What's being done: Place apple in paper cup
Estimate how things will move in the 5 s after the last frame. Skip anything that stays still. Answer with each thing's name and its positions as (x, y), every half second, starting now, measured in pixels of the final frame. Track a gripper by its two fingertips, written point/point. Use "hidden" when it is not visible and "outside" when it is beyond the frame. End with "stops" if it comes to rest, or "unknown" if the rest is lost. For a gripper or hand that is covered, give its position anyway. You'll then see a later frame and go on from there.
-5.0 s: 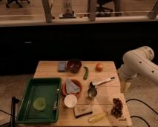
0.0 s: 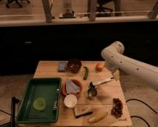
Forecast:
robot's right gripper: (117, 80)/(105, 68) (117, 79)/(104, 68) (116, 78)/(103, 68) (115, 77)/(102, 68) (115, 76)/(101, 68) (114, 75)/(100, 68) (114, 74)/(100, 68) (113, 73)/(99, 68) (112, 73)/(99, 66) (111, 73)/(99, 64) (110, 72)/(98, 63)

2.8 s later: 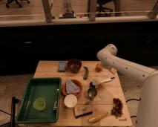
robot's right gripper: (114, 74)/(100, 68) (113, 73)/(99, 68) (113, 73)/(100, 67) (111, 73)/(99, 65) (110, 72)/(99, 63) (109, 72)/(97, 64) (108, 73)/(97, 64) (106, 71)/(99, 65) (102, 70)/(101, 69) (103, 69)/(102, 69) (102, 67)/(101, 66)

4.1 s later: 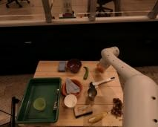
red apple: (100, 68) (101, 67) (100, 67) (98, 67) (97, 67) (96, 67) (95, 67) (91, 70) (86, 75) (81, 79) (83, 80)
robot's right gripper: (102, 70)/(101, 69) (102, 69)/(102, 69) (102, 66)/(101, 66) (101, 64)/(100, 64) (99, 63)/(97, 62) (99, 67)/(97, 66) (99, 70)/(93, 67) (100, 75)/(86, 67) (93, 76)/(85, 72) (90, 77)/(84, 75) (88, 77)/(83, 75)

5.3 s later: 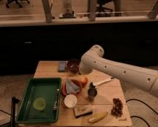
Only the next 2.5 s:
red apple: (84, 81) (80, 78) (81, 79) (82, 80) stops
robot's right gripper: (88, 76)/(78, 72) (88, 76)/(72, 71) (87, 76)/(71, 72) (86, 77)/(71, 73) (86, 79)/(71, 75) (85, 81)/(74, 77)

